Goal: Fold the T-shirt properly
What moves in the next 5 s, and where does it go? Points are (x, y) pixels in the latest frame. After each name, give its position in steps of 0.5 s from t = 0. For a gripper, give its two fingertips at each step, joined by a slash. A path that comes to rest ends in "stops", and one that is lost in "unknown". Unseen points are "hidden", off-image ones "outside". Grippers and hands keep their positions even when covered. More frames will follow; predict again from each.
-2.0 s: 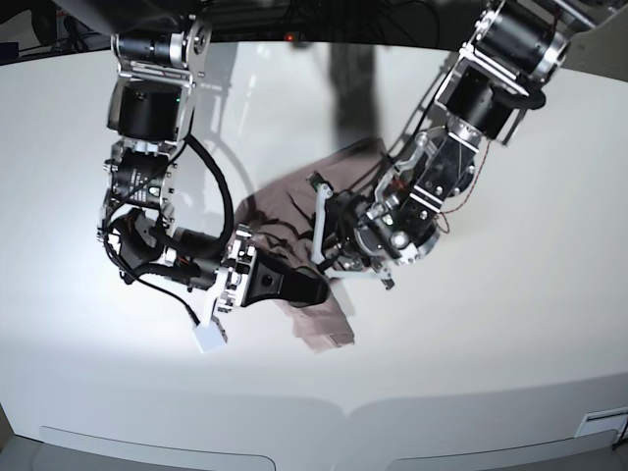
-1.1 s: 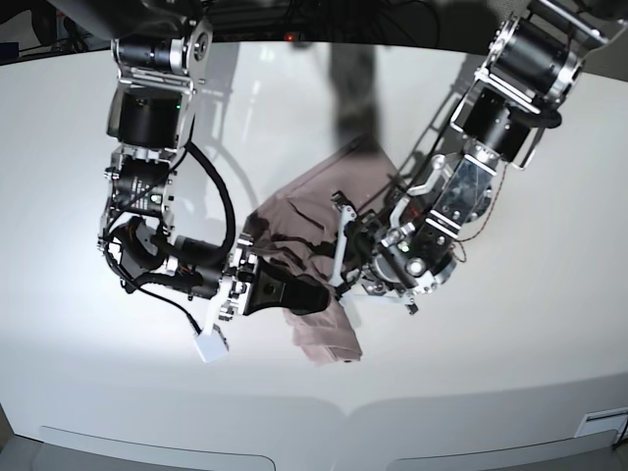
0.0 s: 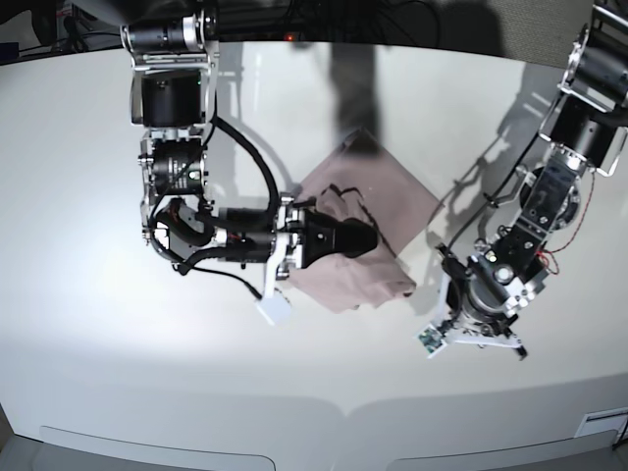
pink T-shirt: (354, 224) (350, 222) (348, 222) (348, 222) (348, 222) (348, 222) (354, 245) (372, 255) (374, 251) (385, 230) (389, 194)
robot's left gripper: (465, 325)/(456, 313) (481, 317)/(471, 306) (481, 308)/(470, 298) (472, 346)/(457, 339) (385, 220)/(369, 213) (376, 181)/(362, 175) (400, 213)/(386, 207) (423, 216)/(409, 209) (422, 214)/(409, 207) (453, 225)/(441, 217) (448, 238)/(436, 229)
robot's right gripper: (362, 257)/(361, 257) (370, 229)/(360, 235) (390, 243)/(381, 251) (318, 319)/(300, 325) (326, 294)/(307, 302) (314, 255)/(295, 264) (316, 224)/(300, 232) (327, 312)/(307, 321) (334, 251)/(317, 265) (338, 191)/(326, 210) (373, 135)/(364, 157)

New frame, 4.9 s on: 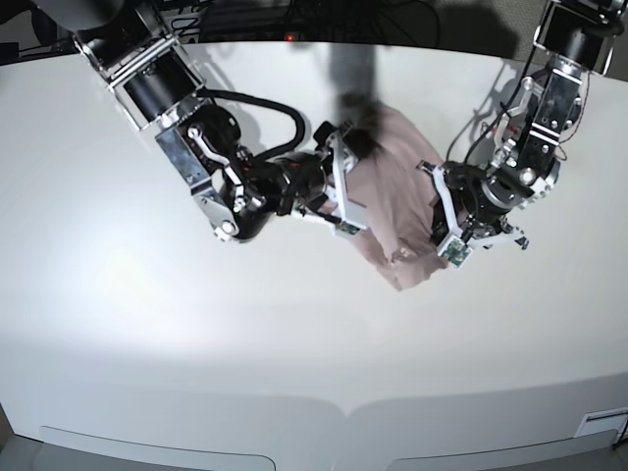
pink T-shirt: (389, 194) (390, 194) (391, 193) (397, 187) (408, 188) (414, 187) stops
robot's left gripper: (449, 236)/(437, 227) (446, 240)/(435, 230) (447, 244)/(435, 235) (433, 252)/(422, 241) (437, 244)/(426, 234) (477, 311)/(462, 303) (547, 206)/(533, 203) (600, 111)/(589, 107) outside outside outside
robot's right gripper: (369, 138)/(359, 159) (399, 162)/(390, 188) (345, 211)/(330, 235) (375, 137)/(363, 159) (384, 141)/(372, 164) (375, 236)/(356, 260) (251, 242)/(225, 258) (165, 79)/(139, 95) outside outside outside

